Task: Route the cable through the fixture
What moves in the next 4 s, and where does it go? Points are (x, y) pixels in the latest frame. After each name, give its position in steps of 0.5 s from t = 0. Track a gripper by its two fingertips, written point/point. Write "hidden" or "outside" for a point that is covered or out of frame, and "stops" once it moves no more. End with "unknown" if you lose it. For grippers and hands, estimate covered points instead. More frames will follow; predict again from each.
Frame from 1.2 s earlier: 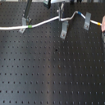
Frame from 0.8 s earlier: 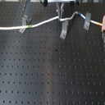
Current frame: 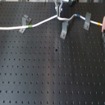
white cable with colored tape bands: (52, 18) (53, 18) (55, 18) (56, 17) (57, 17) (57, 17) (57, 18) (56, 18) (55, 17)
robot gripper: (57, 17)/(59, 17) (58, 17)/(60, 17) (61, 17)/(63, 18) (65, 15)/(66, 16) (67, 12)/(69, 13) (67, 11)/(69, 13) (66, 13)/(68, 14) (63, 13)/(65, 14) (61, 14)/(62, 15)

